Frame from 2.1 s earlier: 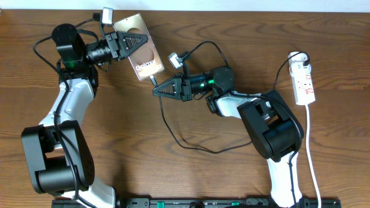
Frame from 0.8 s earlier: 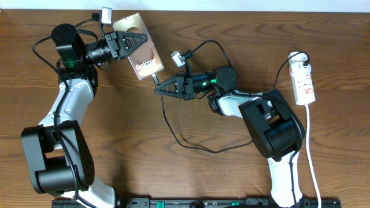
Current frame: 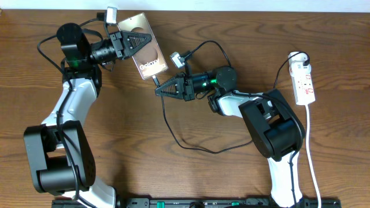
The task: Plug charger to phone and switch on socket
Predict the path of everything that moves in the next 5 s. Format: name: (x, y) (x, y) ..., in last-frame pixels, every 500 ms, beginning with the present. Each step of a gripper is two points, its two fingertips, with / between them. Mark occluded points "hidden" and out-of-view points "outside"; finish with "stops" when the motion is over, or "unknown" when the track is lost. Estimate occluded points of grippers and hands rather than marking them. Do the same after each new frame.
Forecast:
Galaxy smartphone: (143, 46) (140, 46) (141, 46) (142, 46) (144, 48) (144, 50) (144, 50) (146, 54) (125, 53) (115, 53) (117, 53)
black charger cable: (229, 148) (229, 148) (229, 148) (229, 148) (229, 149) (230, 149) (230, 149) (229, 150) (224, 144) (222, 141) (222, 141)
robot's left gripper: (151, 38)/(152, 38) (149, 38)/(149, 38) (148, 37)/(149, 37) (152, 38)/(152, 38) (154, 42)/(154, 42) (154, 43)/(154, 43) (154, 43)/(154, 43) (156, 48)/(156, 48) (147, 46)/(147, 46) (118, 45)/(118, 45) (121, 45)/(121, 45)
robot's right gripper: (157, 92)/(157, 92) (158, 90)/(158, 90) (158, 90)/(158, 90) (158, 90)/(158, 90) (158, 93)/(158, 93) (158, 92)/(158, 92) (158, 92)/(158, 92) (159, 87)/(156, 81) (162, 90)/(158, 81) (176, 80)/(175, 78) (176, 71)/(180, 75)

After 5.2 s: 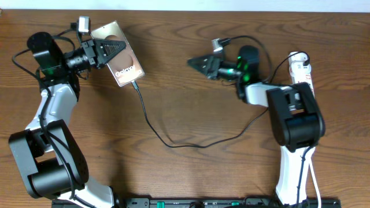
Galaxy smartphone: (117, 54) (126, 60) (157, 84) (166, 96) (168, 101) (168, 103) (167, 104) (166, 105) stops
black charger cable: (222, 141) (225, 144) (240, 168) (246, 174) (248, 175) (249, 176) stops
robot's left gripper: (126, 45)/(126, 45) (134, 53)/(134, 52) (163, 78)/(164, 78) (170, 92)/(171, 91) (171, 97)/(172, 97) (169, 100)/(177, 95) (159, 107)/(170, 100) (150, 107)/(164, 100) (146, 105)/(166, 97) (134, 74)/(159, 69) (129, 71)/(155, 68)
robot's right gripper: (190, 61)/(194, 66) (218, 49)/(237, 57) (223, 68)/(248, 74) (220, 70)/(246, 76) (220, 70)/(246, 76) (220, 71)/(246, 77) (220, 71)/(246, 77) (220, 71)/(246, 77) (220, 71)/(246, 77) (219, 69)/(245, 75) (227, 72)/(251, 80)

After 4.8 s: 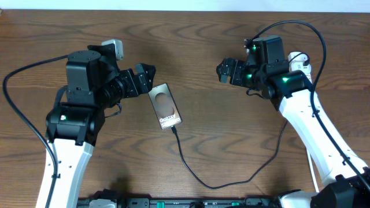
robot's right gripper: (218, 69)/(243, 74) (270, 70)/(293, 82) (319, 65)/(341, 77) (310, 66)/(329, 76) (293, 67)/(311, 74) (292, 67)/(311, 73) (288, 68)/(306, 74) (293, 73)/(313, 81) (312, 69)/(337, 80) (318, 72)/(344, 88) (318, 70)/(343, 88)

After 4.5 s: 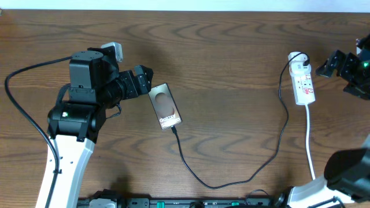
robot's left gripper: (127, 76)/(153, 71) (127, 76)/(153, 71) (127, 84)/(153, 78) (96, 89)/(126, 87) (79, 108)/(106, 102) (86, 123)/(111, 114) (93, 120)/(122, 117) stops

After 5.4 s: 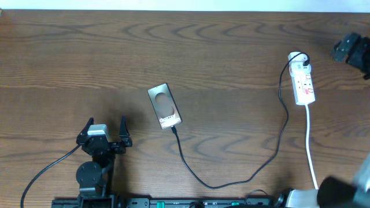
robot's right gripper: (335, 44)/(368, 59) (296, 44)/(335, 42) (279, 87)/(314, 84) (269, 109)/(302, 106) (266, 117)/(297, 114) (264, 120)/(296, 116) (268, 119)/(300, 117) (275, 117)/(307, 119) (278, 117)/(310, 120) stops

